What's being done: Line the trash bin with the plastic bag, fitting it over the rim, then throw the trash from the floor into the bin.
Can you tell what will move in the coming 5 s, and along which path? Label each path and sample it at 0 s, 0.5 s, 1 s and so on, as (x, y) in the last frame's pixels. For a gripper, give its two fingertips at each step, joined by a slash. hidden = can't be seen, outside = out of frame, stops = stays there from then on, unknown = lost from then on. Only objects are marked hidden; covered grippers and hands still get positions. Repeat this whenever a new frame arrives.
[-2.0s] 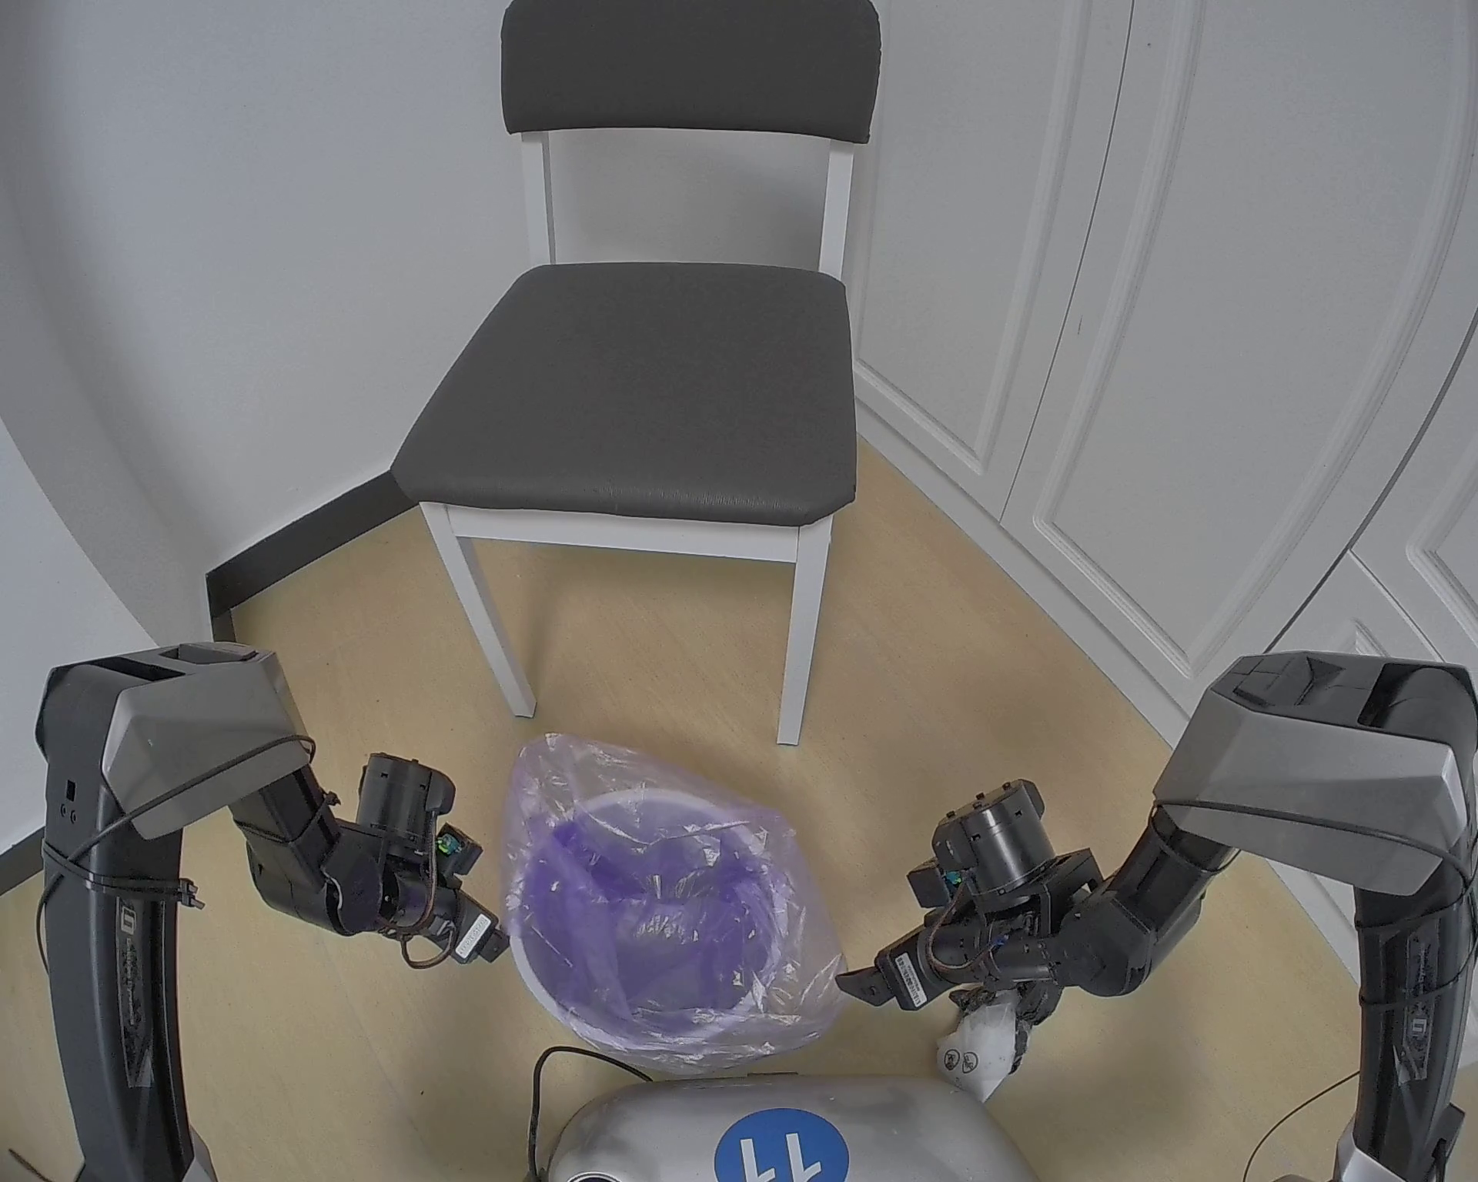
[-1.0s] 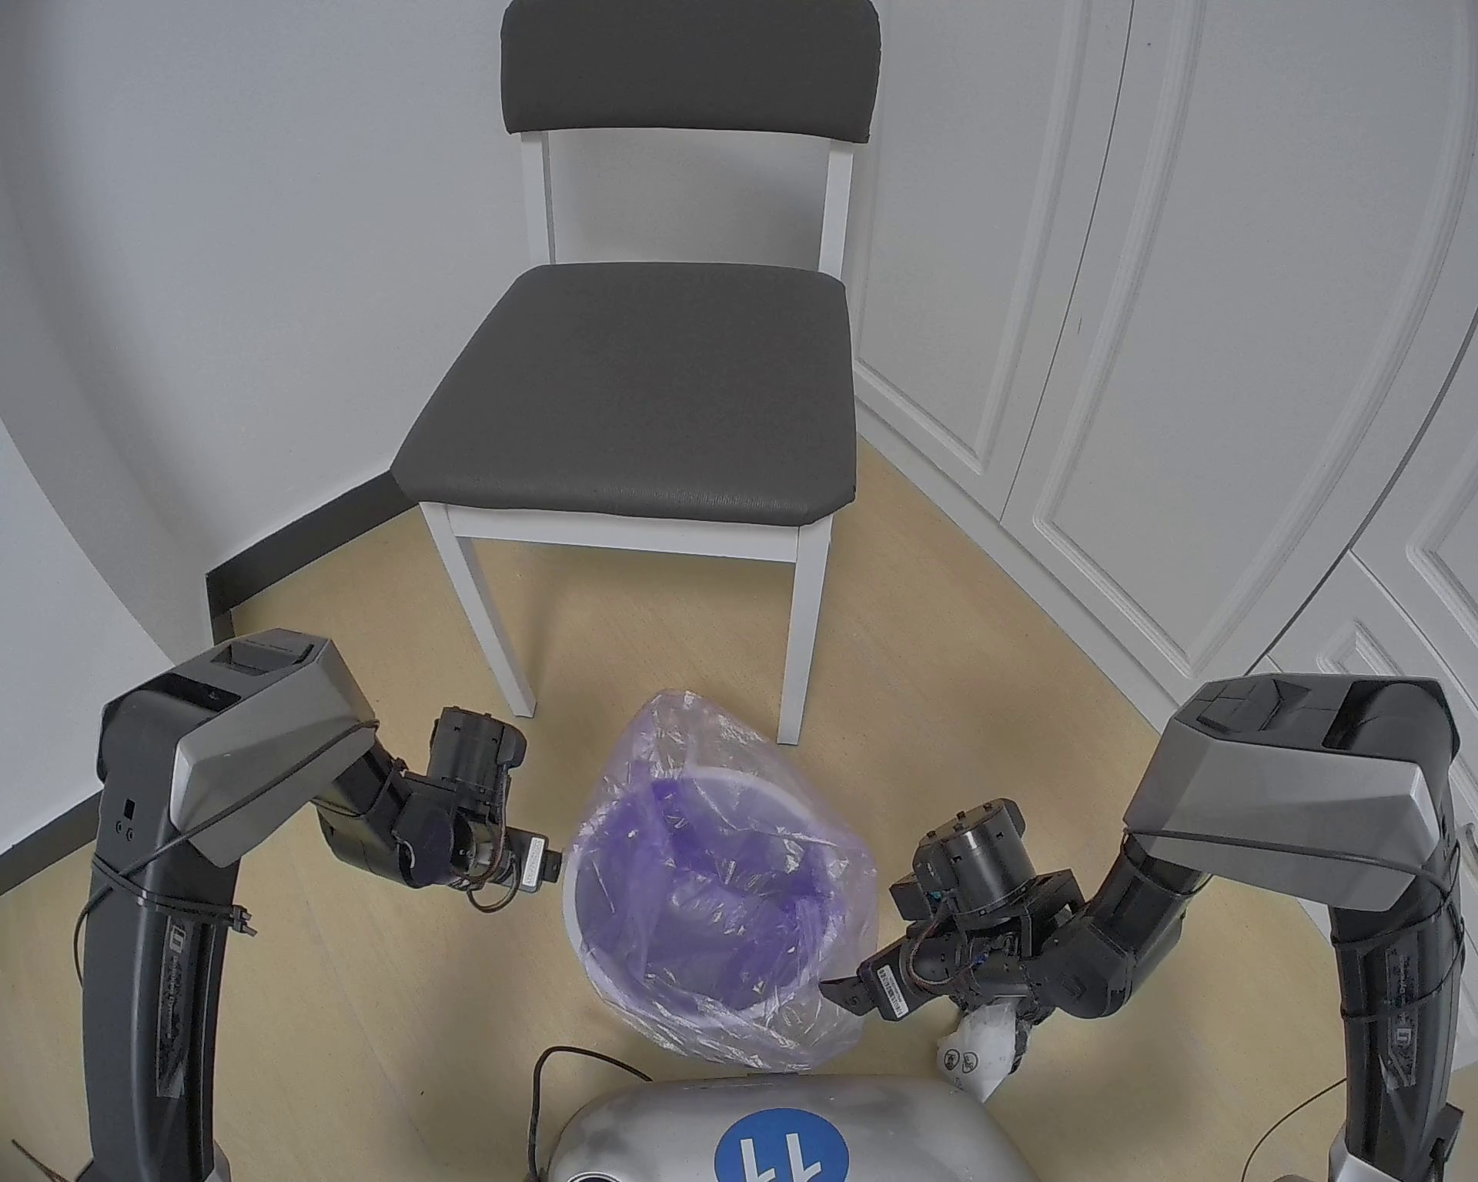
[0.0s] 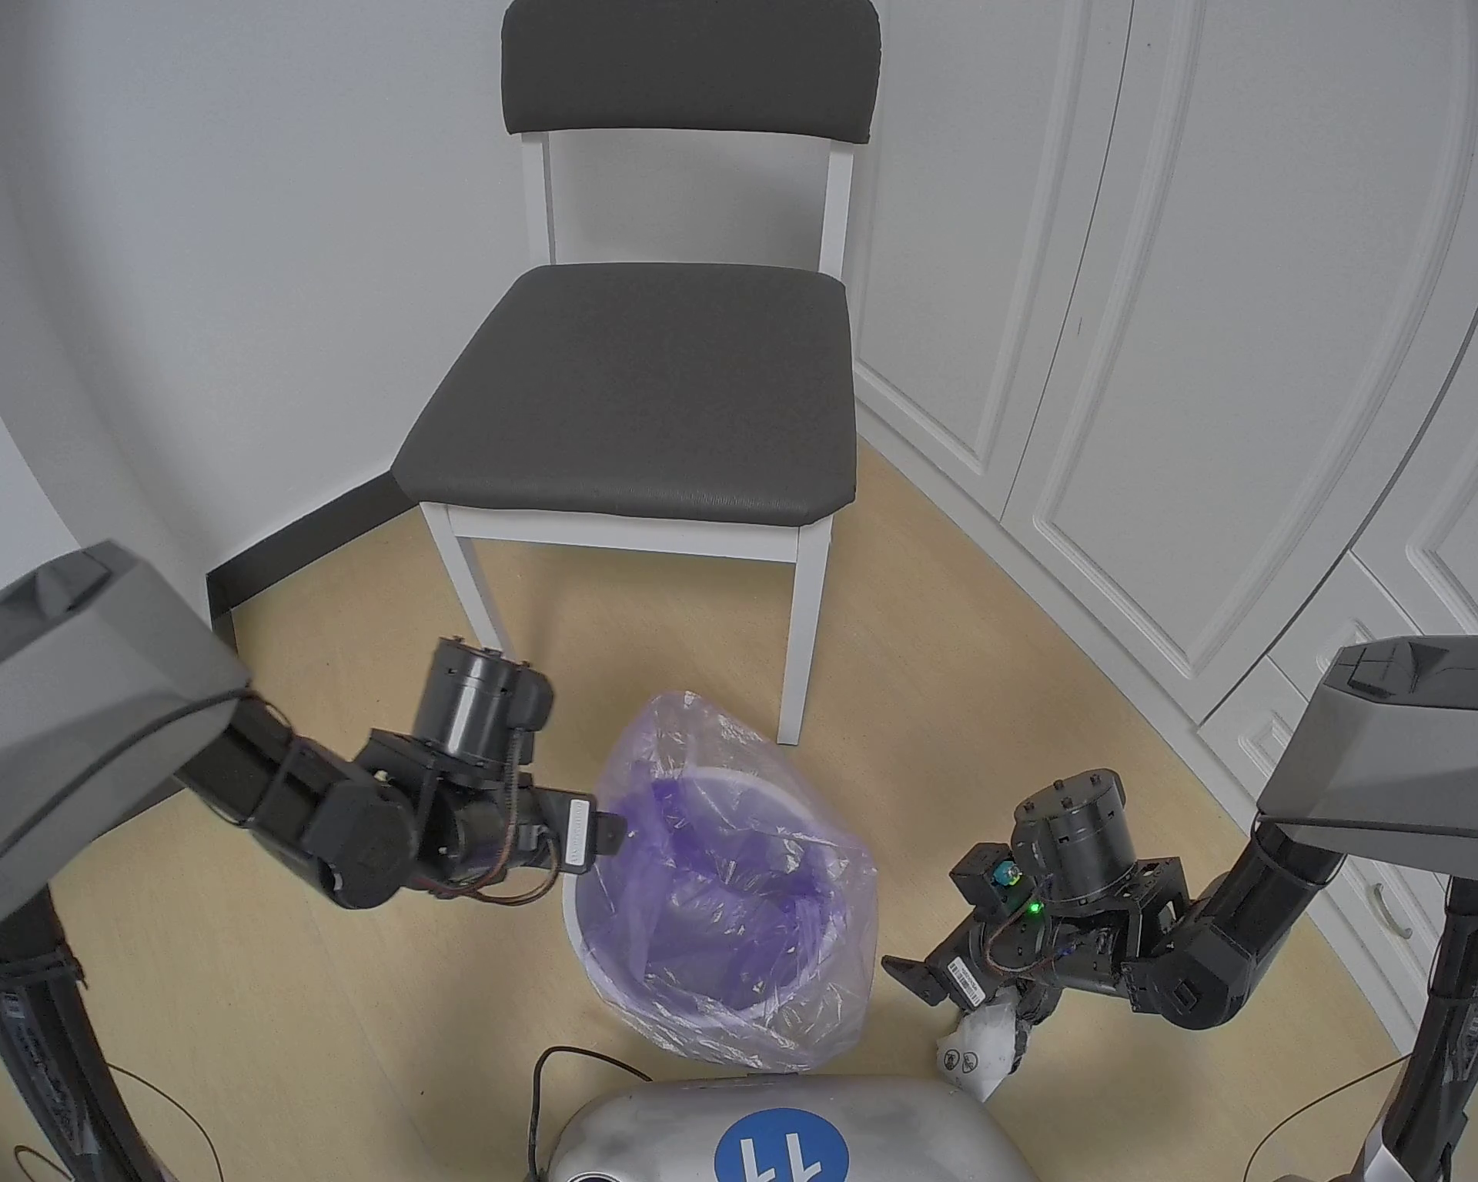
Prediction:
translucent purple plastic bag: (718, 896) (718, 896) (718, 896) (714, 899) (710, 902) (703, 907) (691, 917) stops
robot's left gripper: (499, 808)/(617, 827) (621, 841)/(738, 867) (613, 880)/(728, 911) (610, 896)/(721, 928) (622, 916)/(628, 919) (567, 936)/(573, 939) (516, 966)/(522, 969) (503, 975)/(509, 977) (429, 972)/(546, 1016) (435, 965)/(554, 1018) (446, 1012)/(560, 1063)
robot's right gripper: (890, 959)/(975, 874) (910, 965)/(992, 879) (915, 960)/(997, 875) (914, 957)/(996, 873) (918, 952)/(1001, 869) (920, 951)/(1003, 866) (915, 952)/(998, 867) (911, 946)/(995, 863) (913, 942)/(998, 854) (909, 941)/(996, 852) (896, 937)/(988, 848)

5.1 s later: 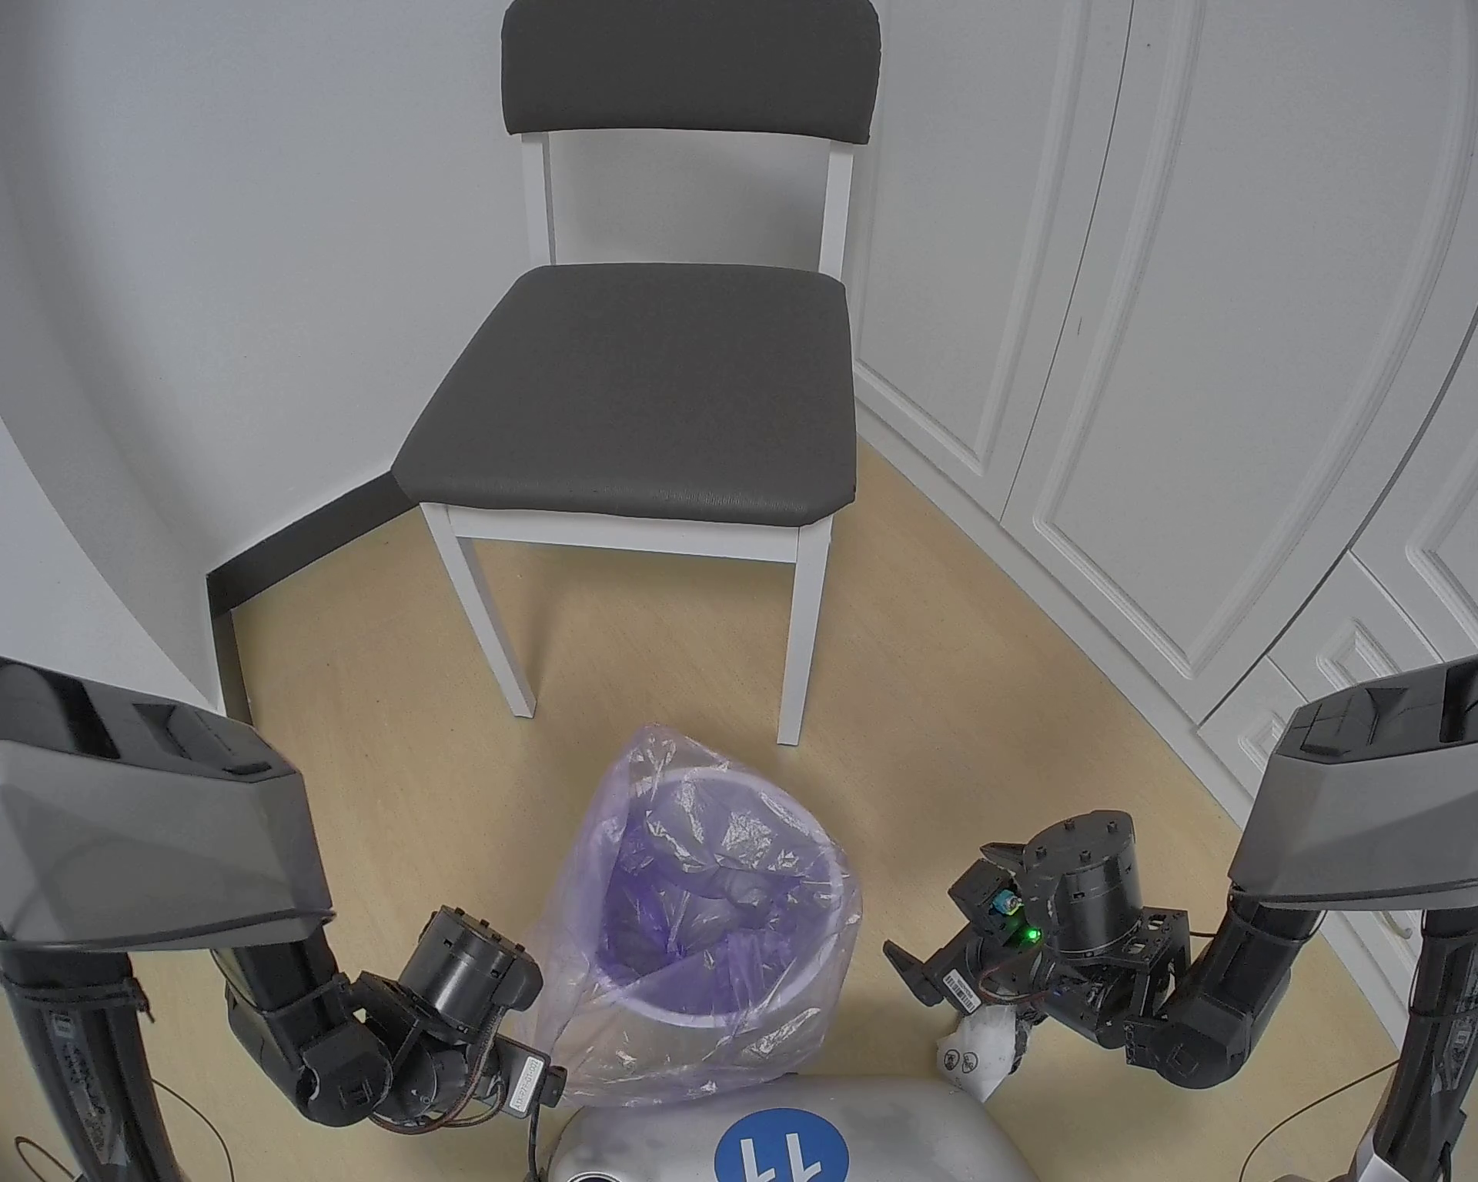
robot's left gripper: (445, 1023)/(555, 1073) (422, 954)/(521, 995) (428, 929)/(524, 965) (433, 887)/(529, 935) (437, 806)/(536, 834) (490, 809)/(583, 807) (478, 863)/(572, 857) (470, 860)/(563, 852) (482, 781)/(575, 771) (540, 753)/(638, 751) (543, 785)/(637, 782)
robot's right gripper: (893, 943)/(985, 853) (887, 951)/(980, 862) (858, 940)/(956, 861) (815, 923)/(924, 850) (810, 895)/(929, 828) (802, 896)/(920, 830) (803, 895)/(918, 832) stops

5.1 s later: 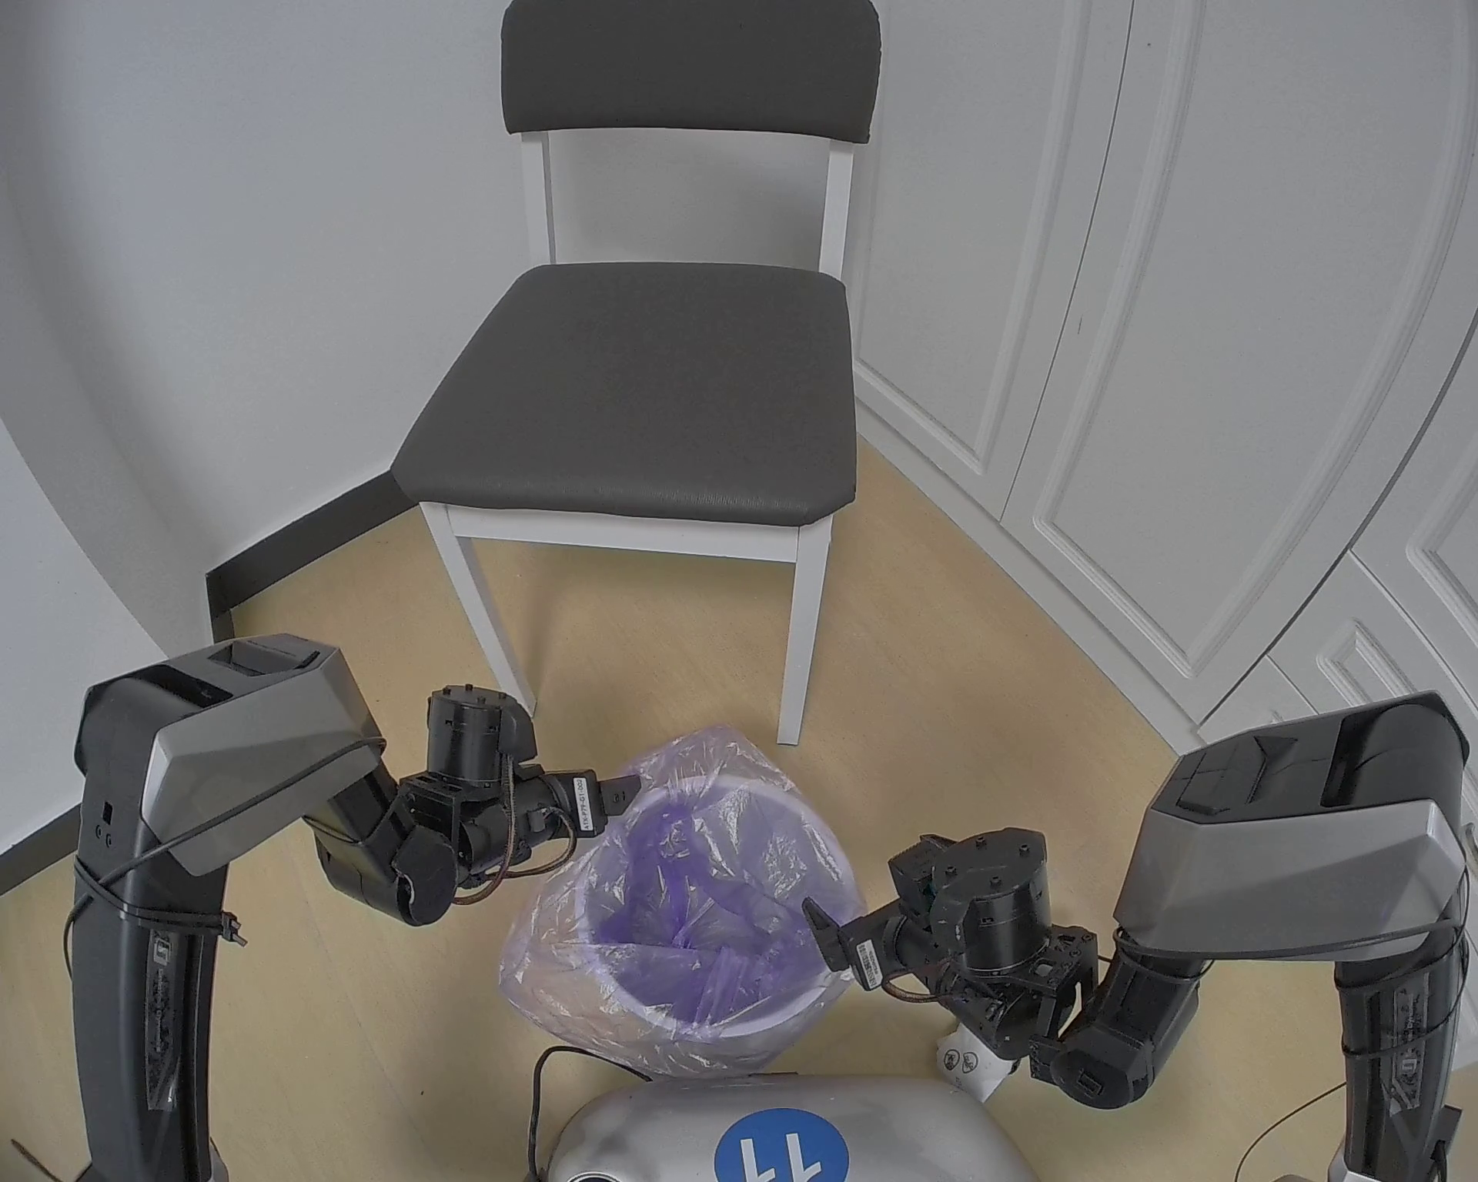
robot's left gripper: (540, 786)/(633, 783) (520, 807)/(608, 795) (515, 824)/(603, 810) (489, 829)/(580, 831) (472, 872)/(556, 894) (474, 875)/(560, 894) (486, 875)/(576, 887) stops
robot's right gripper: (813, 901)/(923, 842) (812, 899)/(923, 840) (811, 898)/(921, 840) (811, 903)/(922, 844) (818, 911)/(926, 853) (826, 905)/(932, 849) (886, 883)/(986, 833) (836, 928)/(940, 865) (853, 955)/(949, 892) (851, 926)/(955, 859) (818, 946)/(923, 890)

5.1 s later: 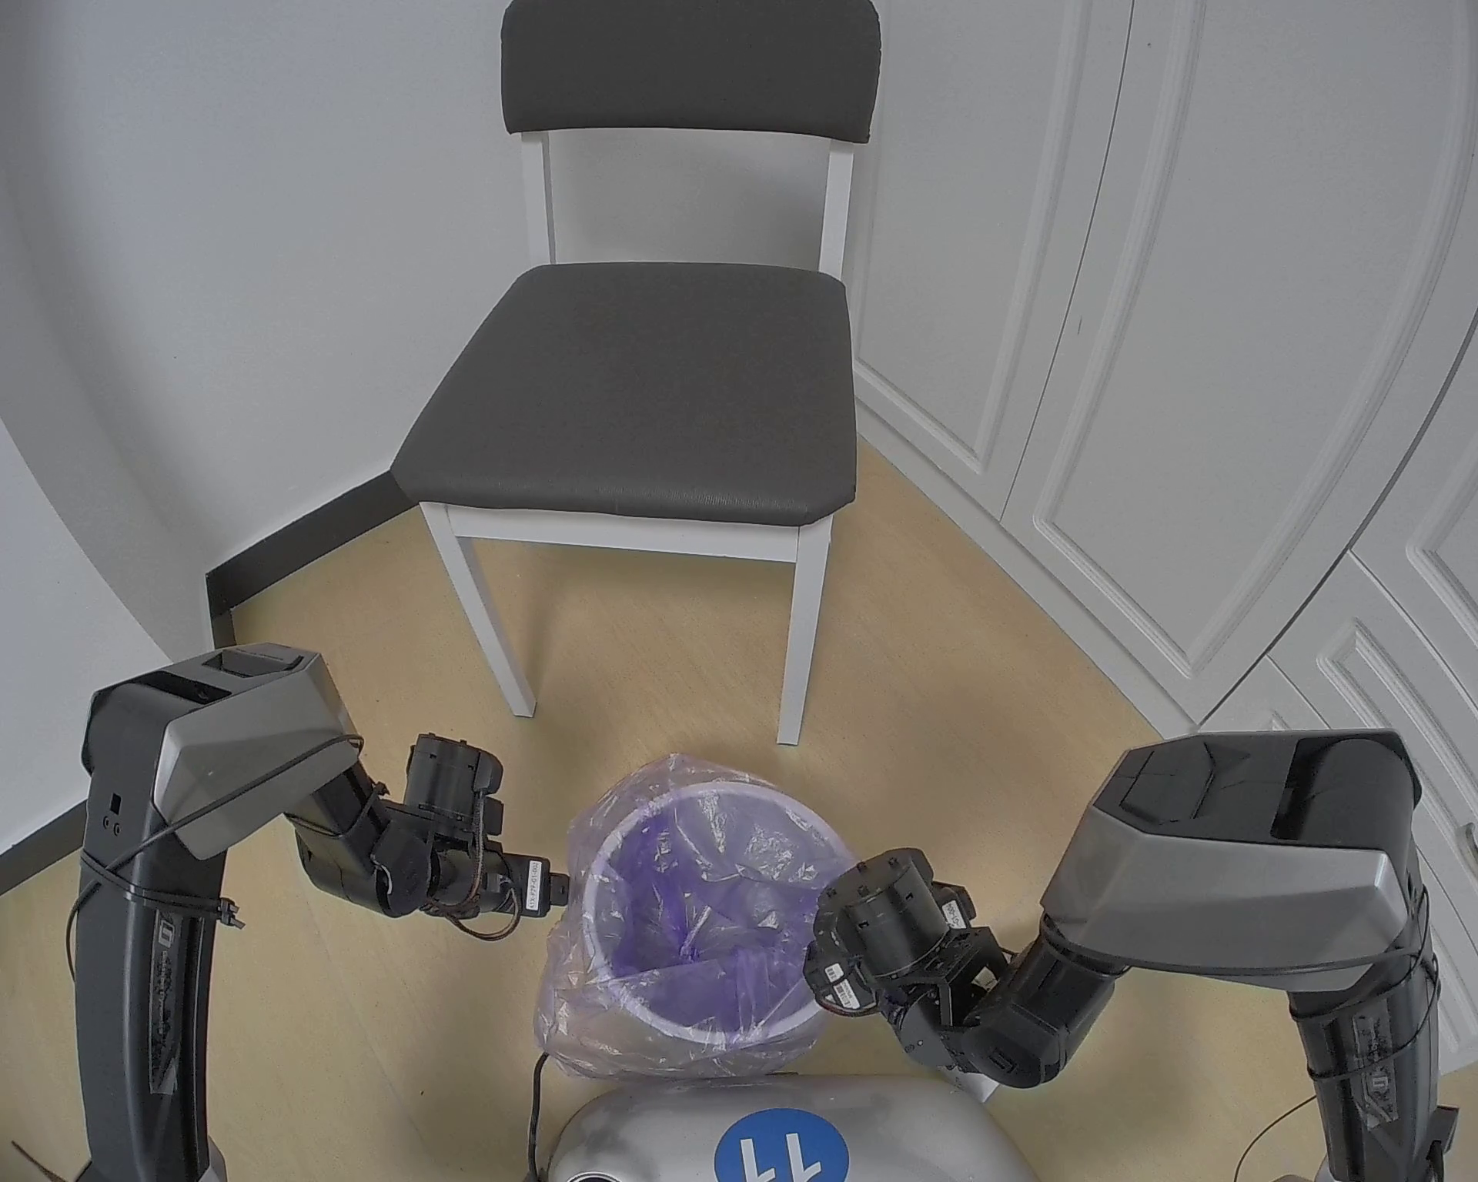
round trash bin with white rim: (723, 919) (723, 919) (713, 914) (704, 909) (701, 894) (702, 873) (702, 873) (702, 873) (701, 867) (700, 851) (698, 826)
translucent purple plastic bag: (704, 923) (707, 923) (699, 920) (691, 916) (690, 906) (693, 893) (693, 893) (693, 893) (691, 888) (688, 870) (687, 846)
robot's left gripper: (484, 879)/(574, 892) (483, 879)/(573, 891) (481, 879)/(572, 891) (479, 878)/(569, 890) (462, 873)/(551, 884) stops
robot's right gripper: (821, 943)/(926, 888) (877, 931)/(977, 871) (895, 926)/(993, 868) (864, 920)/(962, 873) (833, 845)/(937, 823) (860, 787)/(959, 781) (936, 859)/(1028, 821) (877, 958)/(960, 897) (819, 938)/(911, 901) (831, 879)/(920, 854) (818, 831)/(902, 822)

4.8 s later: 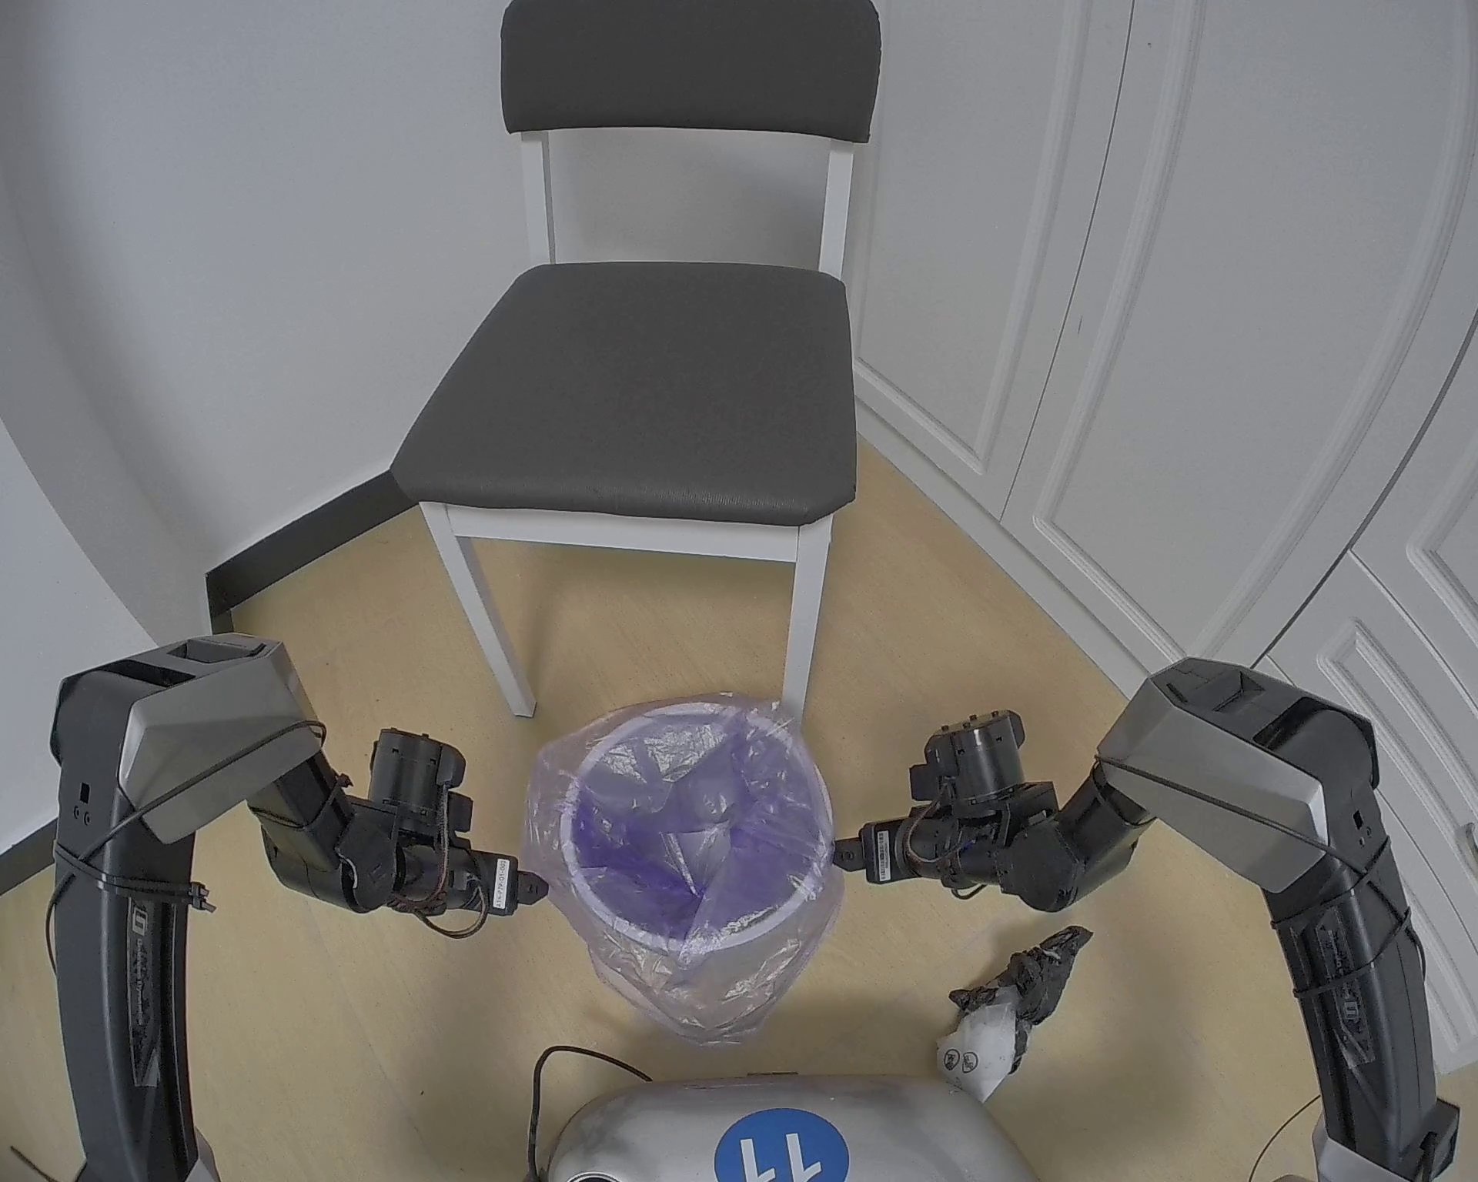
robot's left gripper: (453, 874)/(542, 889) (455, 879)/(545, 895) (457, 883)/(548, 900) (439, 867)/(529, 886) (439, 861)/(506, 922) (509, 796)/(569, 861) (563, 805)/(573, 816) (564, 781)/(566, 784) (580, 794)/(583, 797) (585, 813)/(588, 816) (552, 776)/(604, 835)
robot's right gripper: (823, 849)/(908, 833) (814, 795)/(895, 792) (827, 835)/(909, 843) (835, 833)/(917, 842) stops

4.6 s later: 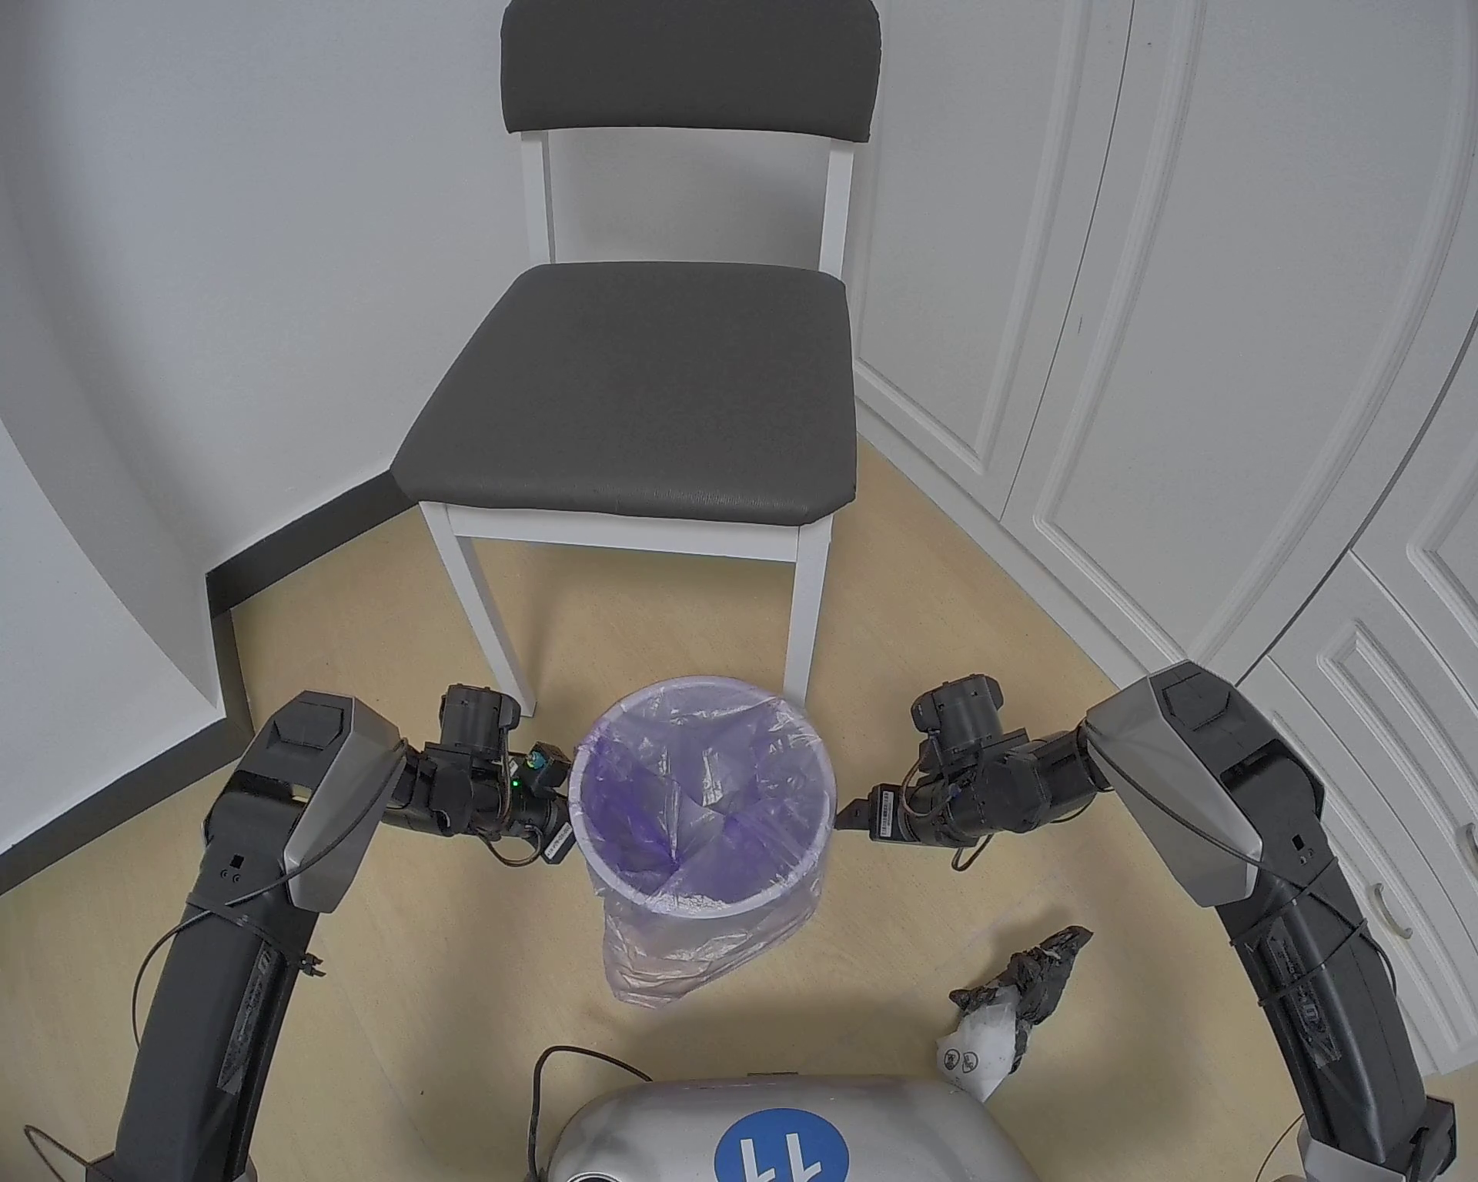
round trash bin with white rim: (702, 810) (705, 811) (707, 812) (709, 813) (709, 813) (709, 813) (709, 813) (718, 816) (769, 836) stops
translucent purple plastic bag: (700, 831) (702, 833) (705, 834) (707, 836) (707, 836) (707, 836) (707, 836) (714, 839) (764, 856) stops
robot's left gripper: (583, 811)/(592, 820) (547, 781)/(598, 840) (489, 806)/(545, 874) (409, 764)/(484, 827) (447, 739)/(533, 776) (470, 721)/(557, 749) (479, 694)/(568, 708) (525, 710)/(614, 720) (576, 734)/(665, 750) (550, 787)/(639, 810) (479, 862)/(577, 899)
robot's right gripper: (840, 824)/(922, 832) (840, 825)/(922, 832) (844, 828)/(927, 832) (846, 820)/(930, 822) (843, 761)/(924, 775) (830, 772)/(911, 784) (839, 826)/(920, 824) (899, 760)/(978, 772) (917, 740)/(994, 753) (930, 728)/(1007, 738) (985, 731)/(1064, 719)

